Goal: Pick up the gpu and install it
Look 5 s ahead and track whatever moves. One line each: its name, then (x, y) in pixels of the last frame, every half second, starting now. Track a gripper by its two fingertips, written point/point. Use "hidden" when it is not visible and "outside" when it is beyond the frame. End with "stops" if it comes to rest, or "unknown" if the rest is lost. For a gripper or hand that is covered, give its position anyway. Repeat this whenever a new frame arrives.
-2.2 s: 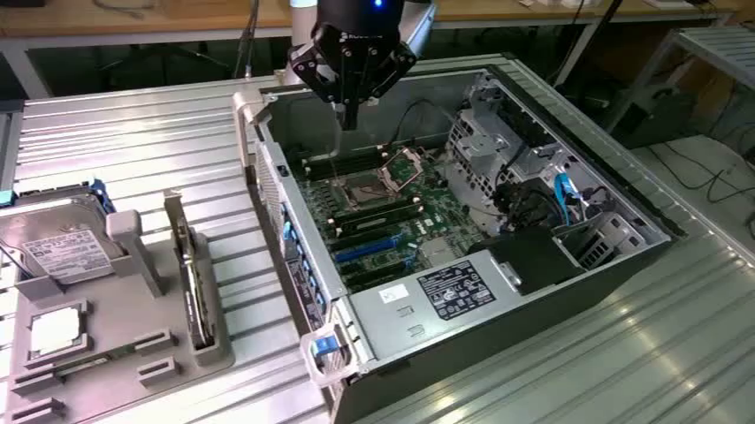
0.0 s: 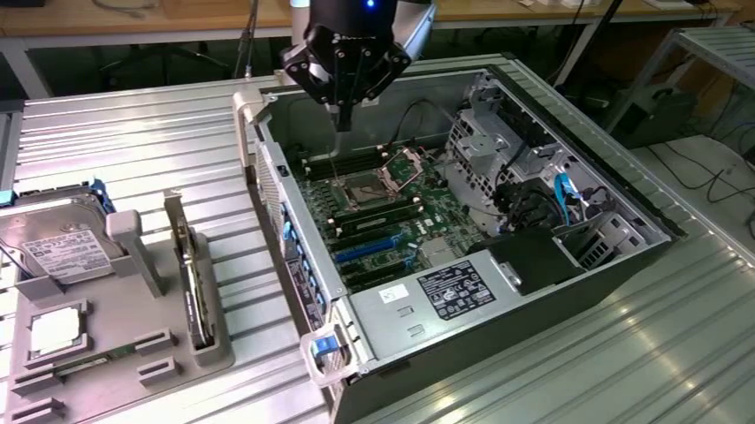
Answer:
gripper: (343, 126)/(342, 126) (342, 127)/(341, 127) (340, 127)/(340, 127) (339, 127)/(339, 128) (338, 128)/(337, 128) (336, 128)/(336, 128) (334, 129)/(334, 129) (333, 132)/(333, 132) stops

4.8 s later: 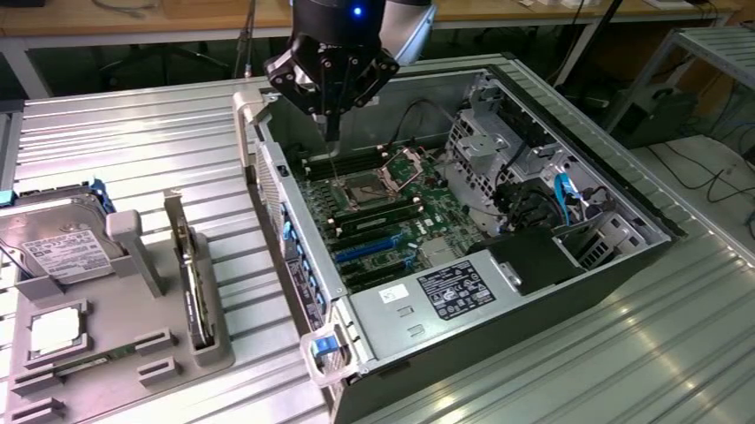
gripper: (331, 136)/(330, 136) (326, 137)/(326, 138) (324, 139)/(324, 139) (318, 141)/(318, 141) (315, 142)/(315, 142) (314, 143)/(313, 143) (312, 143)/(312, 143) (311, 144)/(310, 144) stops

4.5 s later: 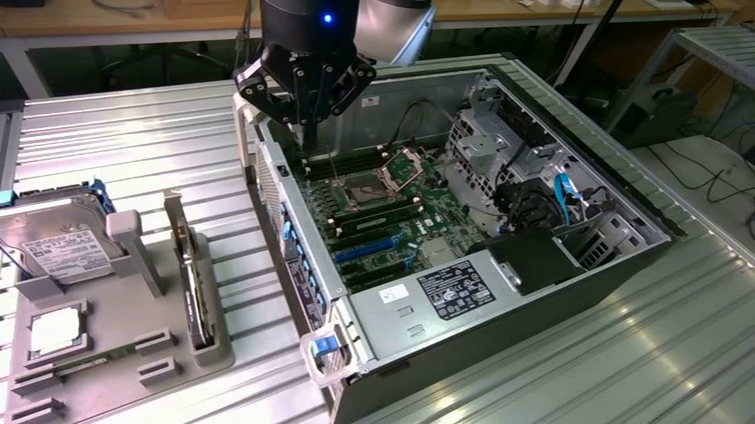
gripper: (308, 145)/(308, 145) (307, 146)/(306, 146) (305, 148)/(304, 148) (303, 149)/(302, 149) (300, 151)/(299, 151) (297, 152)/(297, 152) (295, 154)/(294, 154) (291, 156)/(290, 156) (286, 159)/(285, 159) (276, 167)/(275, 168) (273, 170)/(273, 170)

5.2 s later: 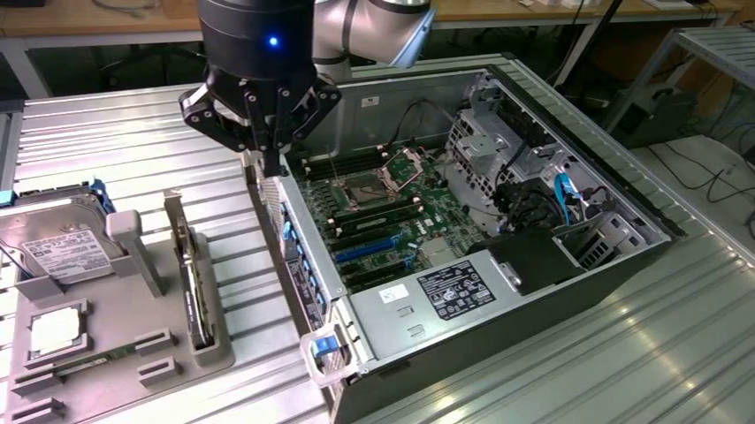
gripper: (272, 171)/(272, 171) (269, 173)/(268, 173) (263, 176)/(263, 176) (255, 178)/(254, 178) (248, 180)/(247, 180) (240, 181)/(240, 181) (233, 183)/(232, 183) (227, 184)/(226, 185) (222, 186)/(221, 187) (216, 189)/(215, 189) (211, 191)/(211, 191)

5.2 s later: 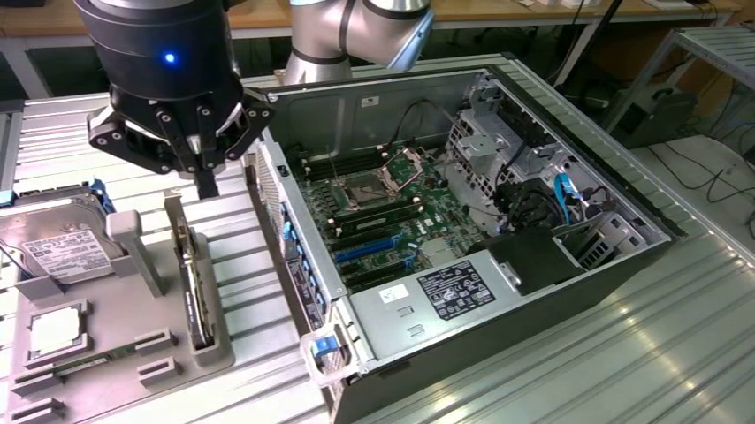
gripper: (209, 192)/(208, 192) (203, 195)/(202, 195) (198, 197)/(197, 197) (190, 199)/(189, 199) (180, 200)/(179, 200) (171, 202)/(170, 202) (162, 204)/(161, 204) (154, 206)/(153, 206) stops

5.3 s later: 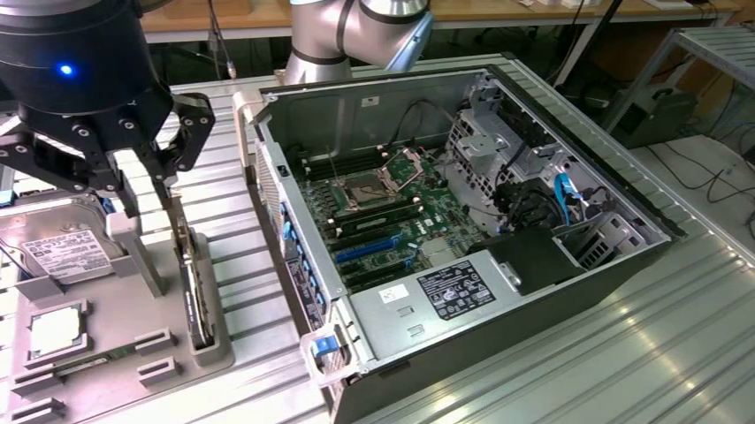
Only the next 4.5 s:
gripper: (159, 205)/(145, 208) (172, 201)/(131, 211) (185, 195)/(114, 212) (188, 194)/(109, 212) (188, 192)/(109, 210) (187, 187)/(109, 205) (187, 187)/(109, 204) (187, 188)/(110, 206) stops

